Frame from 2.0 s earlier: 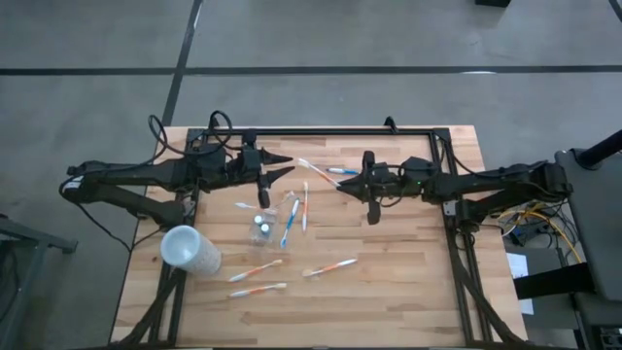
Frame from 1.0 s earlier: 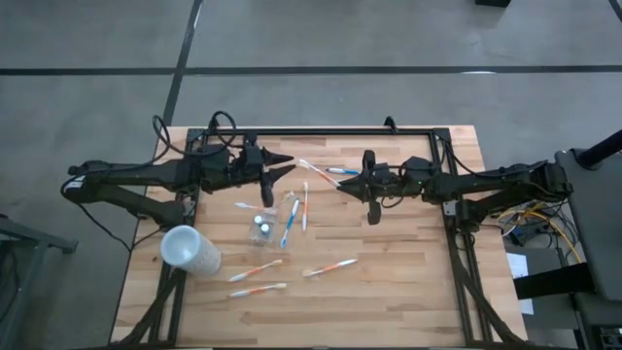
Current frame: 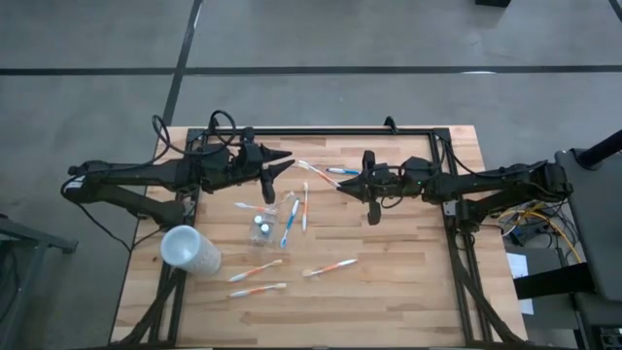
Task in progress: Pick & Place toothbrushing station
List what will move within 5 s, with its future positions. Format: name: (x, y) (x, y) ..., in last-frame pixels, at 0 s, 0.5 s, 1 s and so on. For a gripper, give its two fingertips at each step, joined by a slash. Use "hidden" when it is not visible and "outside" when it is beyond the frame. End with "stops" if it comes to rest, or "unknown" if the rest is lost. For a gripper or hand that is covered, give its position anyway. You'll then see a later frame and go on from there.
robot's left gripper: (291, 152)/(294, 159) (291, 155)/(295, 164) (290, 150)/(296, 166) (296, 157)/(301, 171) (303, 156)/(306, 172) (305, 161)/(306, 177) (311, 162)/(313, 178) (310, 161)/(311, 176) (310, 162)/(311, 167) stops

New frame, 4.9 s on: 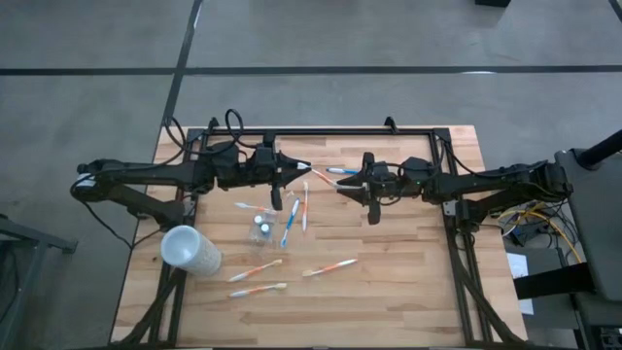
orange and white toothbrush: (320, 175) (320, 175) (306, 172) (291, 181) (275, 191) (267, 197) (268, 199) (269, 200) (272, 199) stops
robot's left gripper: (310, 163)/(311, 167) (310, 163)/(310, 166) (296, 160)/(297, 163) (268, 165)/(269, 167) (262, 176)/(263, 179) (267, 185)/(268, 188) (266, 183)/(268, 186) (265, 182)/(268, 188) (267, 176)/(271, 185) (270, 145)/(275, 156) (274, 147)/(278, 158)
robot's right gripper: (337, 190)/(337, 183) (337, 192)/(337, 180) (337, 192)/(337, 179) (337, 186)/(338, 173) (337, 184)/(338, 172) (337, 184)/(338, 172) (337, 184)/(338, 172) (337, 184)/(338, 172) (337, 184)/(338, 172) (337, 188)/(338, 177) (350, 228)/(350, 218)

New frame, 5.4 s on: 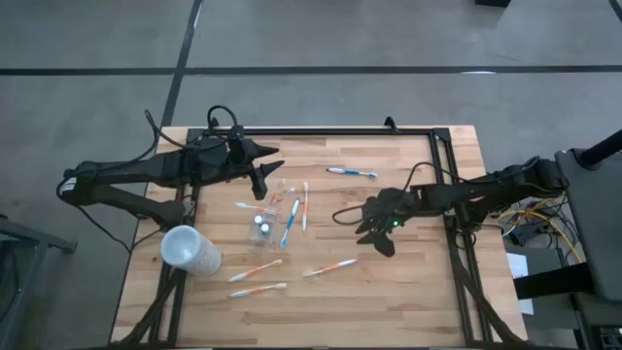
orange and white toothbrush: (329, 267) (329, 267) (329, 267) (329, 267) (329, 267) (328, 262) (328, 259) (328, 258) (328, 259) (326, 259) (325, 253)
robot's right gripper: (357, 243)/(356, 234) (350, 260)/(349, 252) (346, 267)/(345, 259) (350, 267)/(349, 260) (355, 264)/(355, 260) (355, 261)/(355, 261) (354, 260)/(354, 260) (355, 257)/(355, 257) (353, 259)/(353, 256) (351, 260)/(350, 257) (348, 253)/(348, 253)

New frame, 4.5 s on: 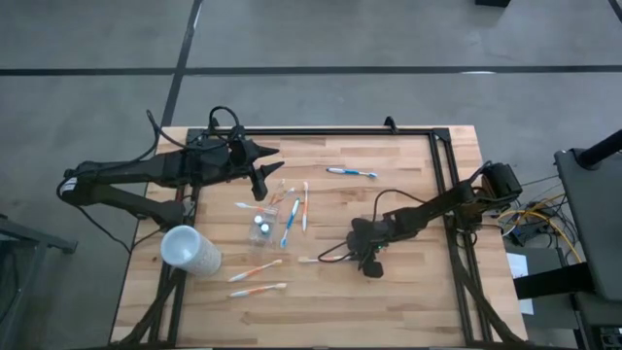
orange and white toothbrush: (326, 259) (325, 253) (325, 246) stops
robot's right gripper: (351, 260)/(350, 257) (348, 253)/(348, 253) (350, 241)/(350, 241) (348, 235)/(348, 235) (340, 236)/(340, 236) (344, 234)/(344, 233) (341, 244)/(341, 244) (337, 246)/(337, 246) (338, 245)/(338, 245) stops

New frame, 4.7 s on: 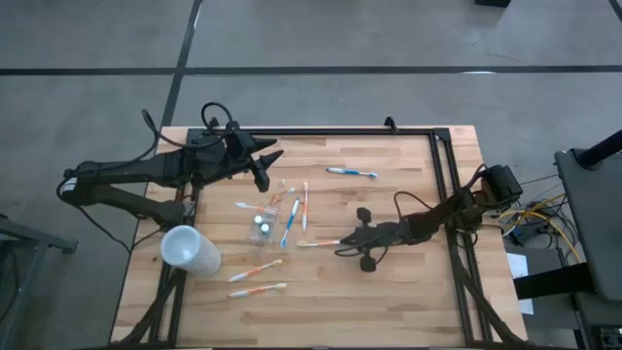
orange and white toothbrush: (326, 243) (326, 243) (326, 243) (326, 243) (325, 246) (324, 244) (324, 234) (326, 220) (333, 202) (357, 186) (363, 181)
robot's right gripper: (340, 242)/(340, 242) (341, 246)/(341, 240) (341, 246)/(342, 237) (337, 250)/(338, 242) (339, 249)/(340, 241) (340, 246)/(340, 244) (339, 244)/(339, 243) (338, 233)/(338, 232) (354, 213)/(354, 212) (376, 195)/(376, 194) (375, 195)/(375, 194)

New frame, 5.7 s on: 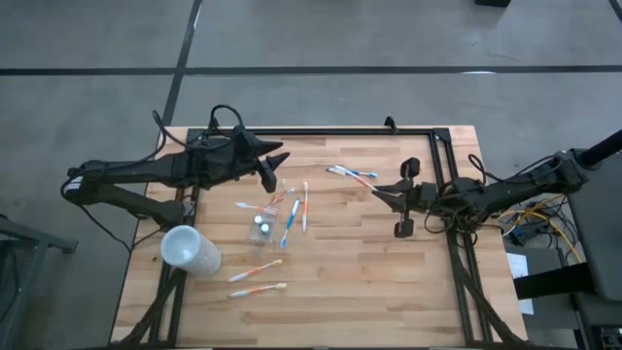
robot's left gripper: (282, 143)/(289, 152) (301, 156)/(302, 171) (323, 156)/(323, 169) (334, 165)/(333, 178) (334, 165)/(331, 179) (335, 167)/(332, 181) (336, 168)/(333, 182) (336, 168)/(334, 179) stops

